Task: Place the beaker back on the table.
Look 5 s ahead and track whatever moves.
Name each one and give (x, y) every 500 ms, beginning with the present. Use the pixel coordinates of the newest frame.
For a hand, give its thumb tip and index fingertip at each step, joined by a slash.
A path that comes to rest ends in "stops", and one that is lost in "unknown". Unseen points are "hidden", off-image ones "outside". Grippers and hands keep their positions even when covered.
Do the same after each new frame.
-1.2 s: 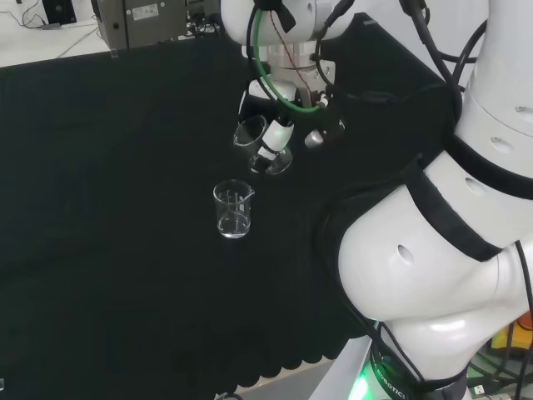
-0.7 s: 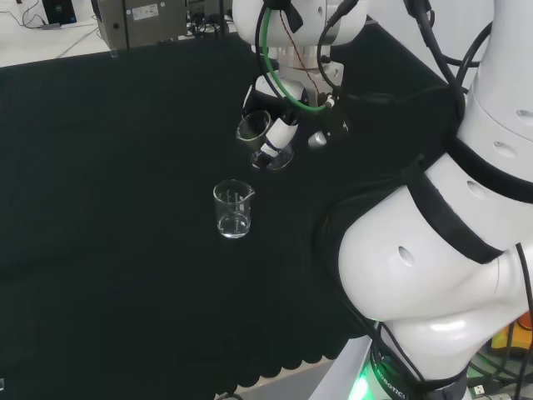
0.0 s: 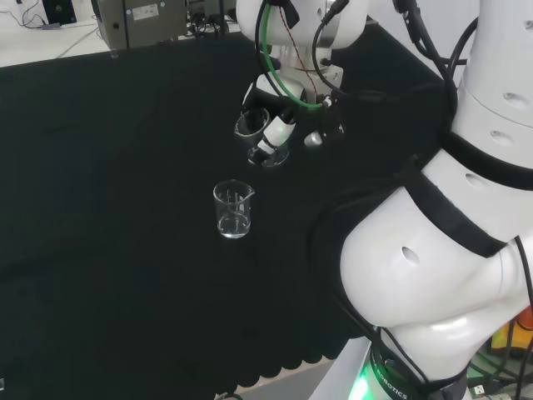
clear glass beaker: (261, 138) (252, 134) (241, 133) (237, 138) (236, 141) (235, 144) stops
five-fingered robot hand: (254, 159)/(245, 121) (245, 153)/(235, 118) (234, 152)/(226, 118) (231, 156)/(222, 123) (230, 158)/(222, 126) (230, 159)/(222, 129) (230, 161)/(222, 132) (232, 160)/(221, 129) (232, 154)/(215, 121) (231, 152)/(210, 117) (231, 133)/(212, 93)

